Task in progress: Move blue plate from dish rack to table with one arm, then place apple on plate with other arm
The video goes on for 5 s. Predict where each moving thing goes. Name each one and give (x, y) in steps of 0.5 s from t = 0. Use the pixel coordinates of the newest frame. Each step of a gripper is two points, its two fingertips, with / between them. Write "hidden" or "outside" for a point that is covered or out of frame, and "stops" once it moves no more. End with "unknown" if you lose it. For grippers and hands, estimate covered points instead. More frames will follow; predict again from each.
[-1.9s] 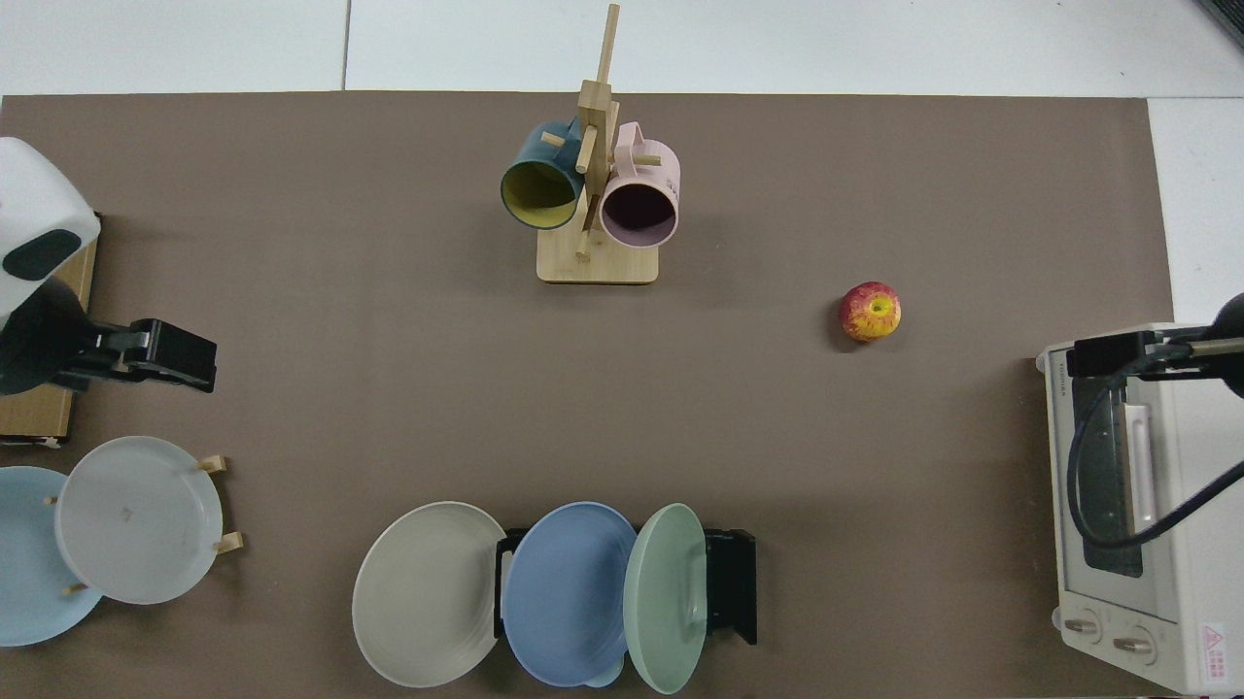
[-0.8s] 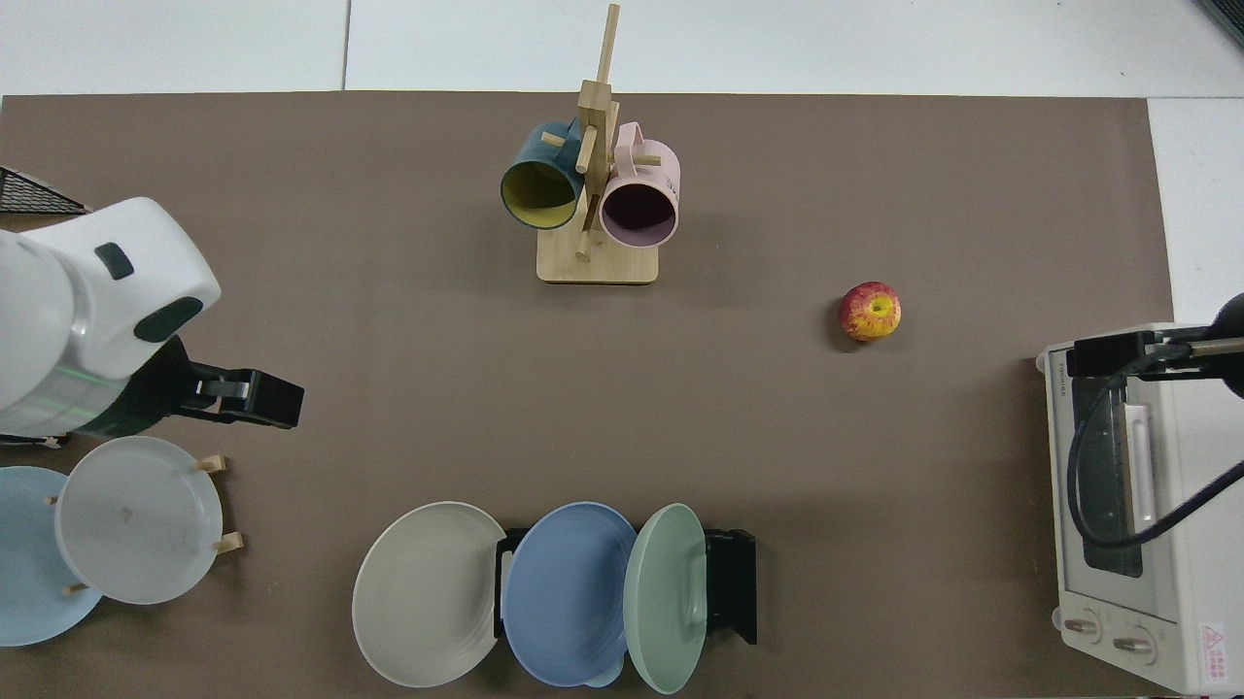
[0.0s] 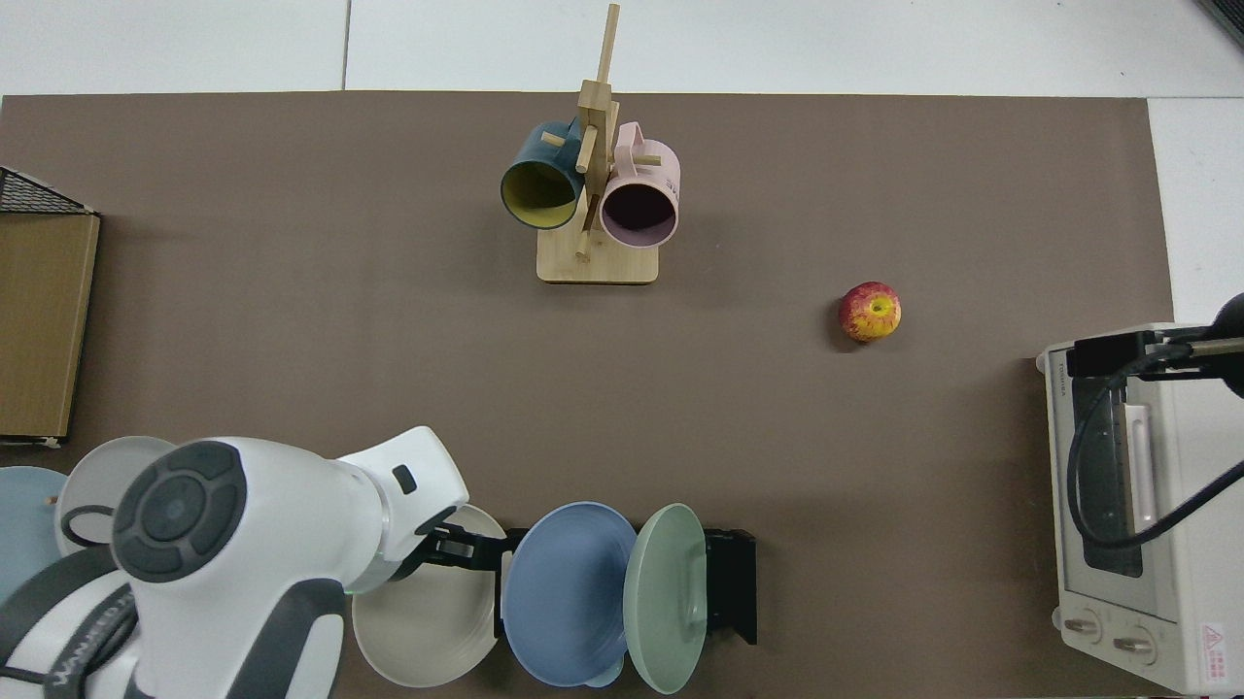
blue plate: (570, 594) (570, 594) (567, 594) (554, 591) (494, 519) (508, 432) (541, 402) (556, 397) (569, 398) (588, 403) (589, 404)
robot's left gripper: (481, 545)/(403, 529) (554, 578)/(483, 561) (551, 576)/(515, 567) (528, 574)/(517, 571) (444, 497)/(432, 496) (463, 431)/(454, 432) (501, 386)/(492, 387) (512, 382)/(503, 382) (521, 383)/(509, 383) (531, 383)/(501, 383) (519, 409)/(458, 401)

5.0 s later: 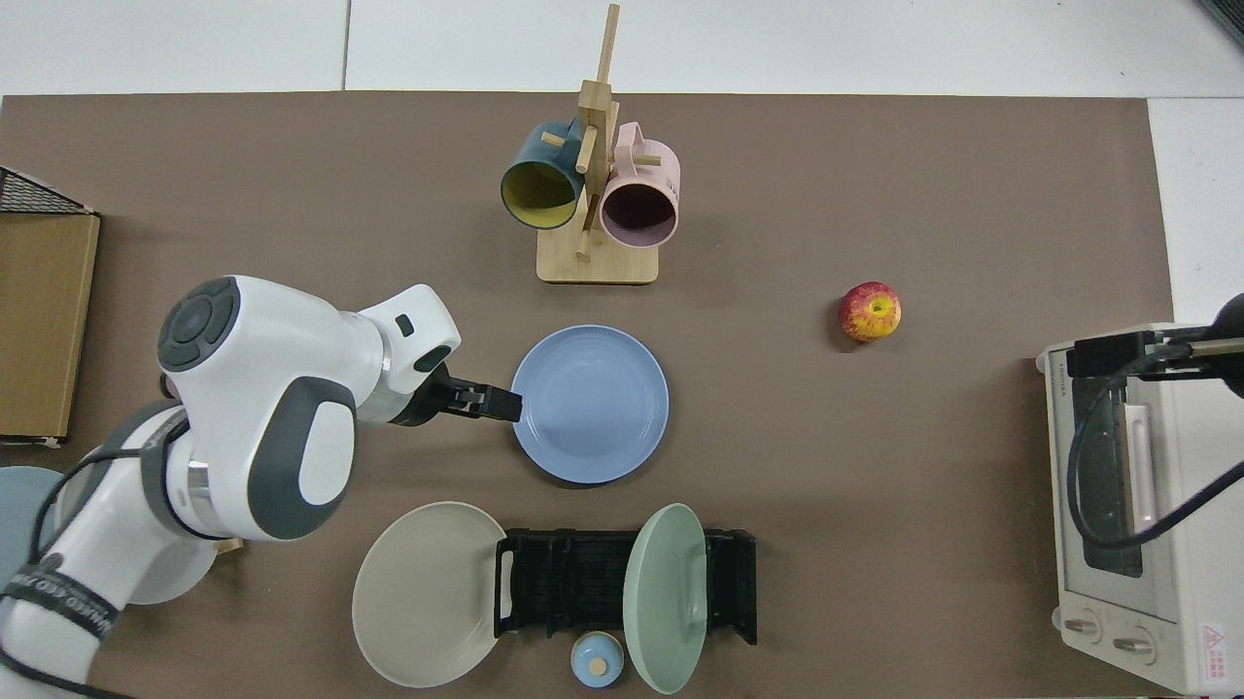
robot's left gripper: (509, 413)/(443, 403) (361, 432)/(266, 410) (260, 344)/(149, 325) (258, 358)/(146, 338) (250, 370)/(137, 351) (238, 373)/(124, 354) (226, 375)/(107, 365) (211, 379)/(89, 379) stops
robot's right gripper: (1182, 363)/(1076, 364) (1182, 363)/(1076, 364) (1182, 363)/(1076, 364) (1182, 363)/(1076, 364) (1182, 363)/(1076, 365) (1176, 355)/(1069, 358) (1082, 298)/(987, 304) (951, 293)/(876, 302) (918, 302)/(849, 311) (905, 308)/(839, 318) (893, 307)/(843, 313)

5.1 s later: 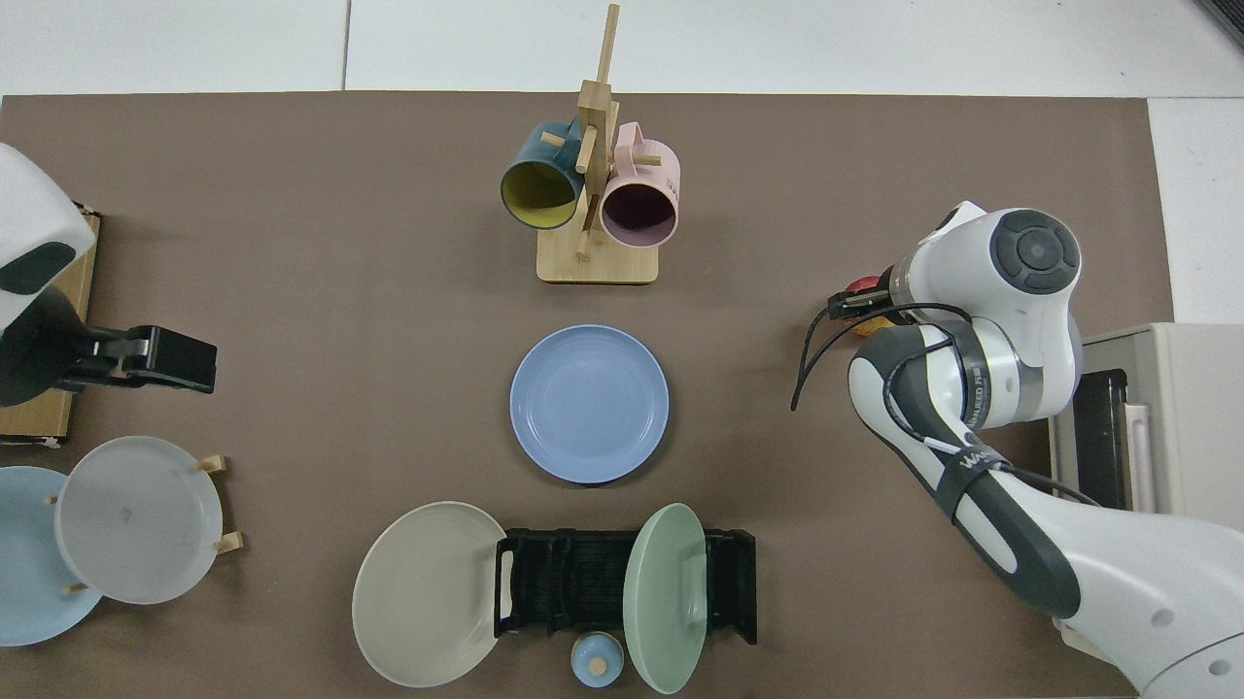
red-yellow apple: (869, 307) (786, 312) (692, 346) hidden hidden hidden (587, 412) stops
robot's right gripper: (890, 304)/(840, 310) (816, 302)/(761, 304) (668, 373)/(611, 382) (608, 409)/(554, 418) (609, 403)/(557, 412) (616, 407)/(561, 416) (646, 375)/(575, 382) (839, 316)/(755, 324) (1058, 323)/(966, 333) (1086, 332)/(991, 344) (1096, 332)/(1000, 343)

